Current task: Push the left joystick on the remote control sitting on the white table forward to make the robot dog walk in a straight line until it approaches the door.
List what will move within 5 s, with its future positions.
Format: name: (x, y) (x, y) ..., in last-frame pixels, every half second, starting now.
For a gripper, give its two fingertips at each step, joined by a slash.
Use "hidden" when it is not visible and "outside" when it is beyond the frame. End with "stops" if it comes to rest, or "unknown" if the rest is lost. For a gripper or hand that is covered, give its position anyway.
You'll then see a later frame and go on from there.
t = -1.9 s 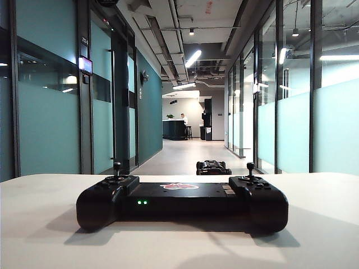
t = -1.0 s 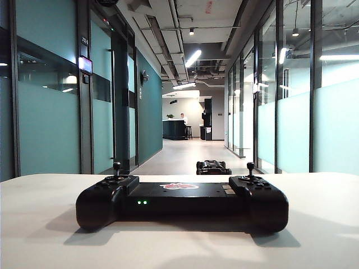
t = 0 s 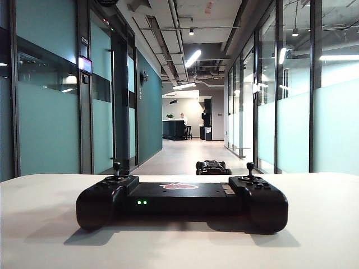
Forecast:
black remote control: (182, 202) (182, 202) (182, 202) (182, 202) (182, 202) (182, 202) (182, 202) (182, 202) (184, 202) (188, 202) (196, 201)
robot's left gripper: outside (68, 18)/(68, 18) (101, 38)/(101, 38) (115, 51)/(115, 51) (116, 50)/(116, 50) (117, 49)/(117, 49) (118, 48)/(118, 48) (118, 48)/(118, 48) (119, 47)/(119, 47) (119, 47)/(119, 47) (132, 93)/(132, 93)
robot's right gripper: outside outside (291, 42)/(291, 42) (255, 86)/(295, 99) (254, 144)/(307, 155) (242, 167)/(295, 179) (240, 184)/(294, 191) (233, 208)/(287, 212) (230, 221)/(284, 225) (244, 221)/(281, 224) (257, 223)/(293, 226)

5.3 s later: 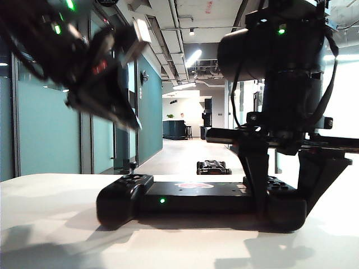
robot's left gripper: (144, 133)/(144, 133) (149, 152)/(149, 152) (155, 160)/(155, 160) (156, 174)/(156, 174) (152, 170)/(152, 170) (151, 172)/(151, 172) (152, 175)/(152, 175) (153, 174)/(153, 174) stops

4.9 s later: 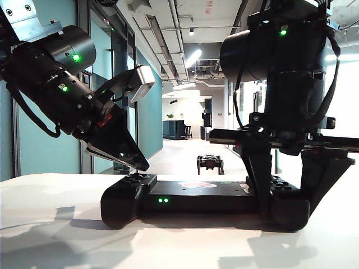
black robot dog: (210, 164) (209, 159) (208, 156) (209, 153) stops
robot's left gripper: (153, 172)/(153, 172) (153, 172)/(153, 172) (153, 172)/(153, 172) (148, 96)/(148, 96) outside outside outside outside outside outside outside
robot's right gripper: (265, 223)/(303, 226) (265, 223)/(303, 226) (265, 223)/(302, 226) (265, 223)/(303, 226) (245, 221)/(310, 226) (262, 142)/(286, 145) (285, 35)/(285, 35) (288, 1)/(289, 2) stops

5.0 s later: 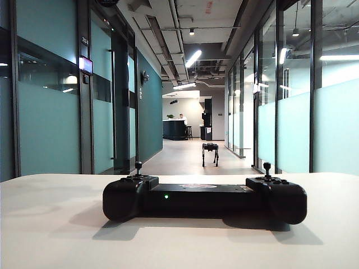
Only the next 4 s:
robot's right gripper: (288, 3)/(288, 3) (288, 3)/(288, 3) (287, 3)/(288, 3) (287, 4)/(288, 4) (302, 2)/(303, 2) outside outside outside outside

